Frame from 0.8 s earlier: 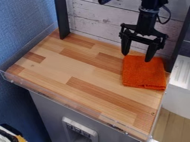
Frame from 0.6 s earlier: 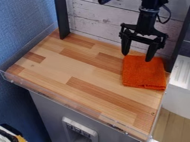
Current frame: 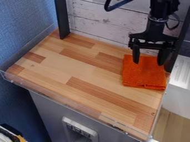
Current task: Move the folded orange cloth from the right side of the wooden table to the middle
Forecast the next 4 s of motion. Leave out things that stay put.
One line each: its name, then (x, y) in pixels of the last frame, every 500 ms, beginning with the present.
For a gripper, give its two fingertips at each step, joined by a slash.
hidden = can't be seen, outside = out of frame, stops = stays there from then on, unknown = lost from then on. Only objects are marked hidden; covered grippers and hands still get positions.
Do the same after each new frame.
folded orange cloth: (144, 73) (144, 73) (144, 73) (144, 73) (145, 73) (120, 71) (94, 70) (79, 70) (77, 70)
black robot gripper: (136, 63)/(160, 65) (140, 69)/(154, 69) (142, 72)/(148, 72) (144, 74)/(147, 74) (145, 77)/(148, 77) (118, 75)/(121, 76) (91, 73)/(95, 74) (75, 71)/(78, 71) (68, 61)/(80, 65)

